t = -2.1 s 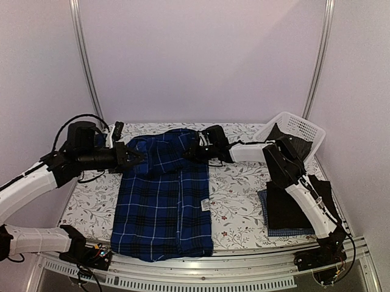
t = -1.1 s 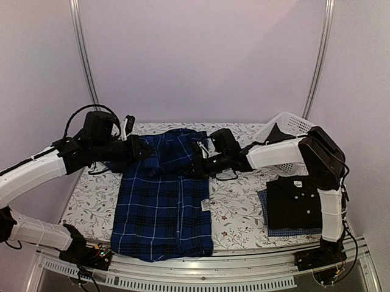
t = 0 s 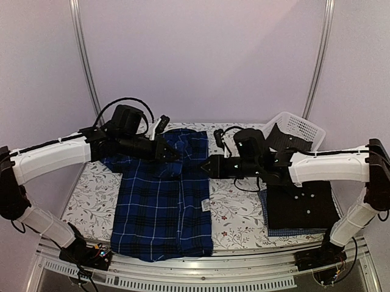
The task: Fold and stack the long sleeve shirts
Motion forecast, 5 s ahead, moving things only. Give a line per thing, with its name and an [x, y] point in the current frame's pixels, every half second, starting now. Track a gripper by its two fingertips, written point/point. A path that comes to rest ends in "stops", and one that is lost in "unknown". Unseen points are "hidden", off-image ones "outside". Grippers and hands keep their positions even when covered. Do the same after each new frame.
robot's left gripper: [179, 157]/[179, 157] [201, 192]/[201, 192] [196, 213]/[196, 213] [189, 222]/[192, 224] [187, 215]/[197, 220] [185, 180]/[192, 180] [188, 154]/[193, 152] [185, 148]/[190, 145] [185, 143]/[191, 140] [171, 131]/[179, 127] [140, 165]/[150, 160]
robot's right gripper: [199, 167]/[206, 167] [219, 154]/[228, 154] [221, 156]/[230, 157] [221, 158]/[230, 158] [216, 168]/[225, 167] [205, 177]/[213, 177] [205, 177]/[213, 177] [205, 178]/[213, 178] [205, 178]/[213, 178] [194, 166]/[202, 166] [185, 171]/[192, 171]

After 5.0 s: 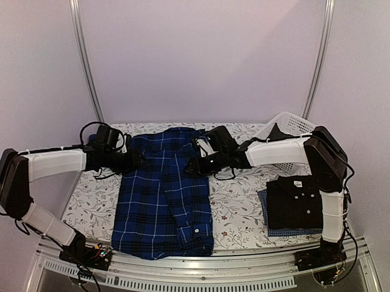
blue plaid long sleeve shirt: [162, 193] [162, 193] [164, 191] [175, 187] [183, 186] [183, 186] [183, 186] [183, 186] [183, 186] [182, 189] [182, 190]
robot's left gripper: [138, 167]/[148, 162] [127, 189]/[137, 183] [136, 196]/[146, 191] [154, 192]/[164, 188] [156, 199]/[167, 194] [152, 202]/[163, 198] [155, 209]/[163, 207] [166, 234]/[174, 233] [161, 241]/[168, 240] [148, 241]/[157, 240] [125, 173]/[136, 167]
robot's right gripper: [185, 171]/[191, 171] [183, 178]/[190, 178] [192, 175]/[198, 177] [205, 167]/[210, 170] [212, 164]/[218, 166] [212, 160]/[218, 162] [202, 162]/[209, 163] [201, 164]/[208, 165] [202, 166]/[209, 166] [203, 168]/[210, 169] [205, 164]/[213, 164]

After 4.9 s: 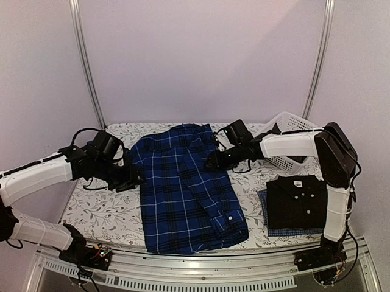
robot's left gripper: [135, 186]/[145, 181] [100, 158]/[109, 151] [93, 155]/[101, 147] [95, 153]/[99, 148] [102, 149]/[102, 149] [139, 148]/[139, 148] [149, 164]/[159, 160] [120, 164]/[130, 157] [123, 166]/[130, 160] [130, 156]/[131, 155] [148, 146]/[148, 146]
robot's right gripper: [205, 166]/[212, 166] [207, 162]/[217, 161] [213, 153]/[226, 151] [223, 132]/[240, 129] [224, 124]/[241, 121] [224, 126]/[242, 122] [224, 131]/[242, 126] [221, 135]/[238, 130] [220, 136]/[237, 132] [220, 137]/[237, 133] [219, 139]/[235, 135]

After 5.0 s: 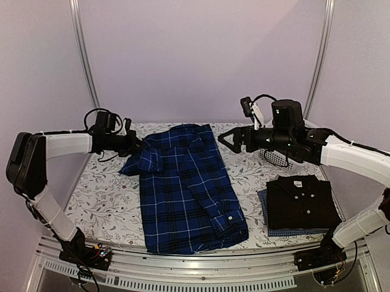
robot's left gripper: [145, 146]/[145, 146] [187, 170]/[187, 170] [189, 185]/[190, 185] [184, 184]/[188, 184] [173, 191]/[177, 191] [173, 191]/[176, 190] [174, 194]/[177, 194] [174, 197]/[177, 196] [170, 191]/[173, 190] [140, 157]/[143, 156] [136, 157]/[139, 155]
robot's right gripper: [219, 139]/[235, 135] [215, 143]/[232, 140] [210, 165]/[228, 163] [201, 183]/[217, 180] [197, 188]/[208, 187] [196, 189]/[206, 189] [194, 189]/[201, 189] [198, 188]/[203, 189] [201, 186]/[201, 186] [197, 149]/[197, 149] [211, 116]/[211, 116]

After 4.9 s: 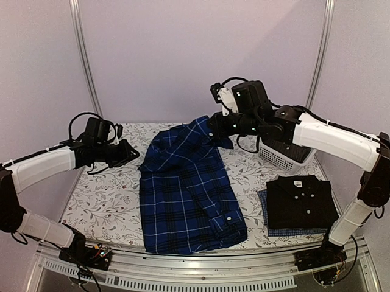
robot's left gripper: [135, 156]/[138, 154] [141, 161]/[144, 159] [143, 164]/[146, 162] [143, 165]/[146, 163] [143, 165]/[146, 163] [141, 168]/[144, 166] [136, 162]/[141, 159] [136, 150]/[140, 147] [157, 145]/[162, 142] [164, 146]/[171, 144] [164, 146]/[166, 145]
robot's right gripper: [208, 123]/[208, 123] [205, 154]/[205, 154] [208, 216]/[216, 209] [216, 211]/[227, 207] [218, 217]/[230, 214] [215, 205]/[215, 205] [196, 149]/[196, 149] [178, 114]/[178, 114] [206, 196]/[206, 196] [197, 196]/[197, 196] [197, 197]/[197, 197]

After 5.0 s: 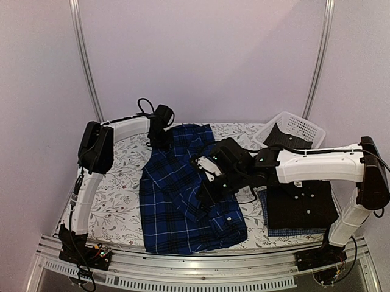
blue plaid long sleeve shirt: [187, 193] [186, 192] [179, 184] [176, 182] [172, 188] [169, 194] [167, 195] [167, 194] [167, 194] [169, 190] [172, 188]
robot's left gripper: [164, 145]/[165, 145] [151, 133]/[151, 133] [137, 124]/[137, 124] [131, 133]/[139, 127] [123, 167]/[131, 160] [125, 194]/[133, 186] [123, 218]/[129, 212] [107, 232]/[113, 226] [105, 237]/[109, 231] [111, 229]/[111, 229] [138, 203]/[138, 203]
robot's right gripper: [197, 197]/[197, 197] [194, 183]/[194, 183] [195, 144]/[195, 144] [204, 172]/[204, 172] [207, 184]/[207, 184] [200, 198]/[200, 198] [197, 191]/[197, 191] [193, 177]/[193, 177] [193, 176]/[193, 176] [185, 134]/[185, 134] [191, 98]/[191, 98]

